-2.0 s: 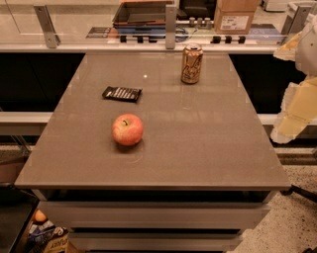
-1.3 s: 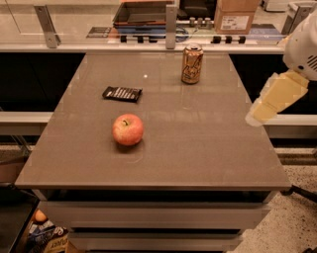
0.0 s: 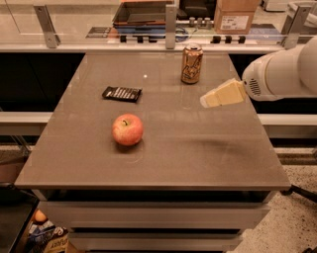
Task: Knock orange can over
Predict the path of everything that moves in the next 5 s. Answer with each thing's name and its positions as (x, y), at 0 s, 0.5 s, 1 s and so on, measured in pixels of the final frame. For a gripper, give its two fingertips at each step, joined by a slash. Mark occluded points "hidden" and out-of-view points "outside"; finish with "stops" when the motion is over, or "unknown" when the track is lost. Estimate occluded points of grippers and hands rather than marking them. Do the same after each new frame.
robot gripper: (203, 102)/(256, 62) (204, 95)/(260, 59) (204, 90)/(260, 55) (204, 87)/(257, 52) (200, 82)/(252, 51) (196, 77)/(244, 50) (191, 76)/(236, 50) (186, 74)/(228, 52) (182, 73)/(221, 51) (179, 70)/(215, 50) (179, 67)/(206, 51)

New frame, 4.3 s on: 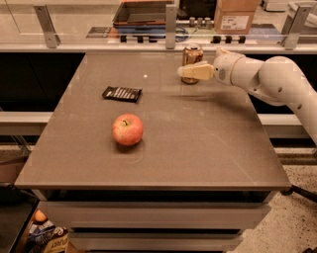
orange can: (192, 64) (191, 64) (191, 64) (190, 64) (189, 64) (187, 64) (188, 62) (195, 57) (204, 56) (211, 59) (217, 60)
robot gripper: (179, 72)/(217, 50) (179, 68)/(209, 50) (179, 64)/(201, 51) (179, 62)/(194, 52) (179, 61)/(191, 52) (178, 61)/(190, 52) (178, 59)/(190, 50) (185, 55)/(196, 46) (193, 53)/(205, 44) (199, 57)/(211, 47) (204, 59)/(215, 49)

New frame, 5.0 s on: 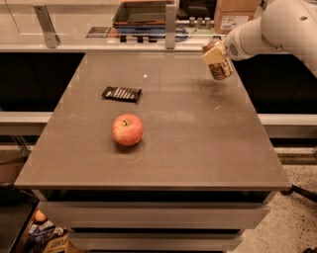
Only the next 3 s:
orange can: (217, 60) (219, 63) (216, 67) (212, 70) (208, 72) stops
robot gripper: (204, 59)/(215, 49) (204, 63)/(216, 52) (201, 69)/(213, 57) (196, 74)/(209, 62) (193, 78)/(206, 65) (192, 80)/(204, 67) (191, 80)/(204, 67)

